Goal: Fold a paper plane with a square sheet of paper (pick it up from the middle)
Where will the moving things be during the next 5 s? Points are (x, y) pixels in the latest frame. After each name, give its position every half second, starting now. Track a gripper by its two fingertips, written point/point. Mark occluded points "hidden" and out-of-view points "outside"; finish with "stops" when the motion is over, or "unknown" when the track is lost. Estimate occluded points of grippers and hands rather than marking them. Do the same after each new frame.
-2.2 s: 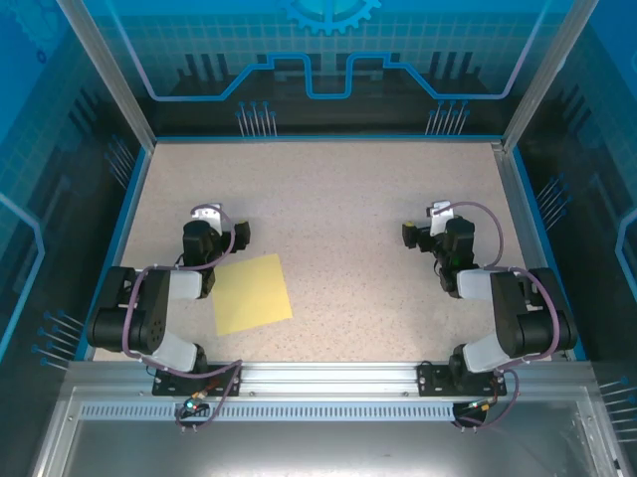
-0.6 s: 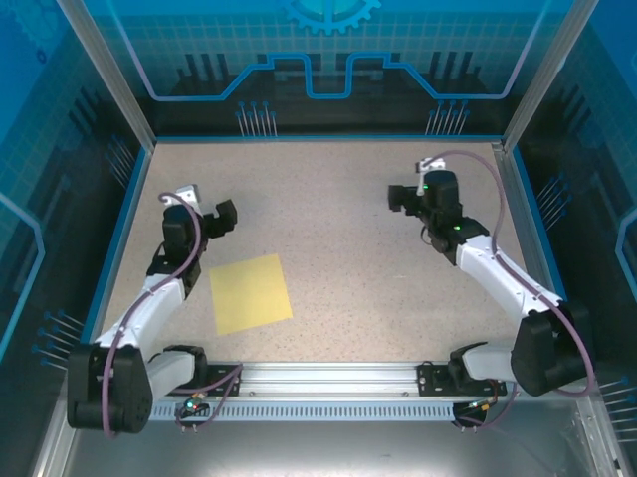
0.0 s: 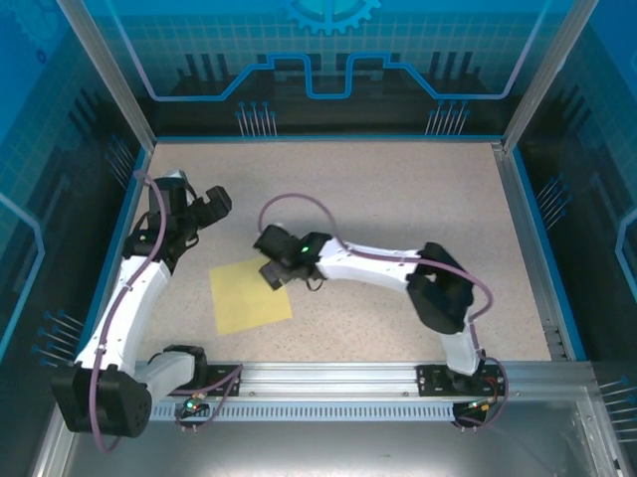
yellow paper sheet: (249, 293) (254, 293) (268, 293) (304, 280) (304, 280) (318, 272) (347, 264) stops
robot's left gripper: (188, 214)/(220, 197) (185, 214)/(218, 195) (184, 216)/(217, 197) (183, 217)/(216, 198) (188, 225)/(219, 204) (189, 225)/(220, 204) (194, 231)/(224, 210) (226, 254)/(254, 236) (232, 253)/(258, 235) stops
robot's right gripper: (276, 271)/(305, 249) (255, 291)/(278, 263) (287, 293)/(307, 264) (337, 264)/(363, 243) (287, 288)/(312, 264) (304, 274)/(332, 256) (334, 261)/(366, 254) (334, 263)/(366, 259) (333, 267)/(363, 263) stops

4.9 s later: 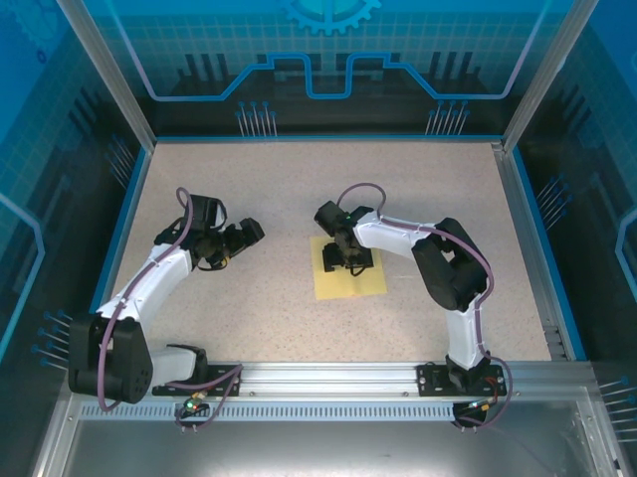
yellow paper sheet: (347, 264) (342, 265) (313, 255) (319, 264) (322, 269) stops
robot's left gripper: (232, 254)/(259, 236) (233, 261)/(260, 242) (264, 266)/(278, 255) (300, 263)/(307, 257) (311, 264)/(313, 262) (309, 268)/(311, 267) (309, 269)/(310, 268) (308, 270)/(310, 269) (296, 255)/(303, 251) (289, 263)/(296, 259) (295, 265)/(300, 261)
robot's right gripper: (334, 268)/(359, 266) (337, 267)/(348, 266) (314, 255)/(318, 256) (321, 262)/(326, 264) (326, 270)/(332, 271) (327, 270)/(336, 272) (324, 264)/(339, 264) (327, 269)/(341, 268) stops

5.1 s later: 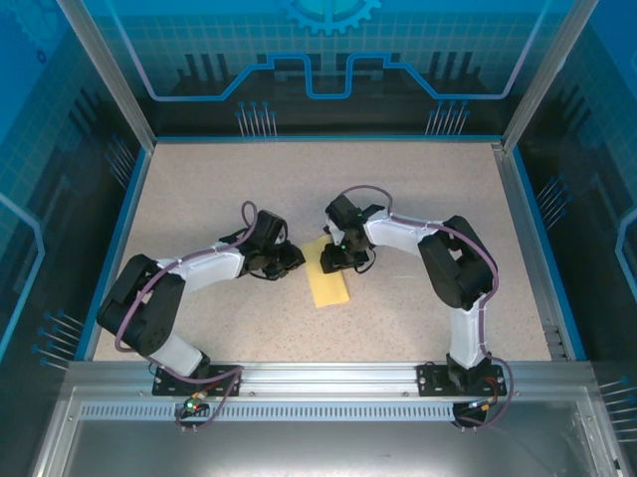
robot's left gripper: (296, 266)/(301, 262) (299, 269)/(304, 265) (309, 267)/(311, 266) (310, 269)/(311, 269) stops
robot's right gripper: (328, 272)/(341, 269) (327, 272)/(342, 269) (327, 272)/(342, 270) (327, 273)/(342, 270) (327, 272)/(342, 269) (325, 257)/(341, 256) (315, 266)/(318, 266) (322, 270)/(325, 270) (325, 269)/(328, 269) (332, 271)/(334, 271) (329, 263)/(331, 263)

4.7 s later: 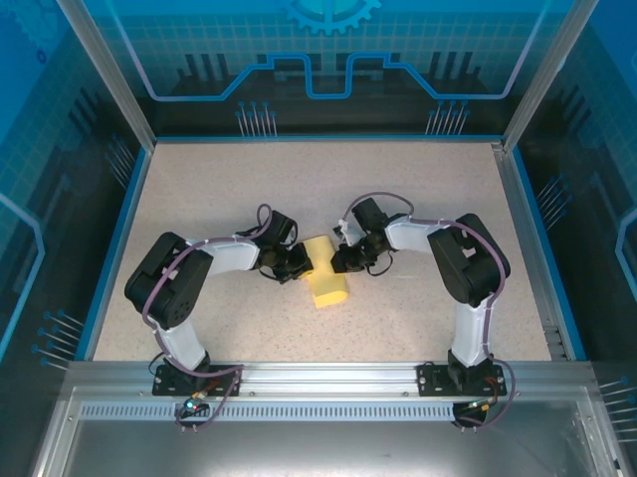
robot's right gripper: (333, 271)/(336, 271) (320, 254)/(323, 254) (328, 252)/(331, 252) (318, 243)/(321, 243) (324, 241)/(327, 242) (325, 235)/(329, 235) (321, 272)/(324, 272) (333, 285)/(336, 285) (346, 298)/(349, 298) (340, 272)/(343, 272) (339, 281)/(342, 281)

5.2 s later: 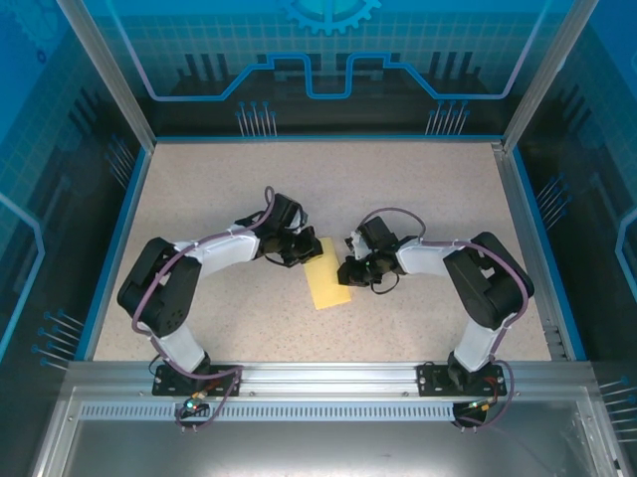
robot's left gripper: (321, 255)/(322, 255) (338, 260)/(338, 260) (337, 262)/(337, 261) (332, 252)/(333, 252) (327, 247)/(328, 246) (328, 247)/(328, 247) (328, 247)/(328, 247) (327, 247)/(328, 247) (328, 247)/(328, 247) (330, 245)/(331, 245) (340, 243)/(341, 242)
robot's right gripper: (339, 282)/(341, 282) (339, 282)/(341, 282) (339, 282)/(341, 282) (340, 282)/(341, 282) (340, 282)/(341, 283) (335, 274)/(336, 274) (329, 263)/(330, 263) (336, 277)/(338, 277) (348, 297)/(350, 297) (340, 275)/(342, 275) (337, 282)/(339, 282)

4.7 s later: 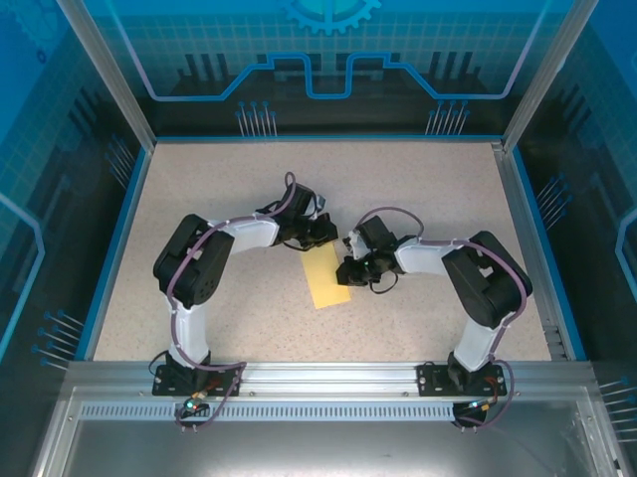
robot's left gripper: (337, 238)/(337, 238) (338, 248)/(339, 248) (336, 251)/(336, 250) (329, 237)/(329, 237) (313, 226)/(317, 224) (271, 255)/(286, 246) (261, 270)/(278, 258) (258, 276)/(277, 261) (262, 283)/(281, 267) (275, 287)/(294, 273) (289, 292)/(308, 279)
robot's right gripper: (337, 281)/(339, 282) (337, 282)/(339, 282) (338, 282)/(339, 282) (338, 283)/(339, 283) (334, 287)/(337, 287) (329, 297)/(335, 296) (327, 302)/(334, 301) (311, 298)/(318, 297) (308, 272)/(318, 272) (320, 261)/(331, 260) (321, 259)/(332, 260)

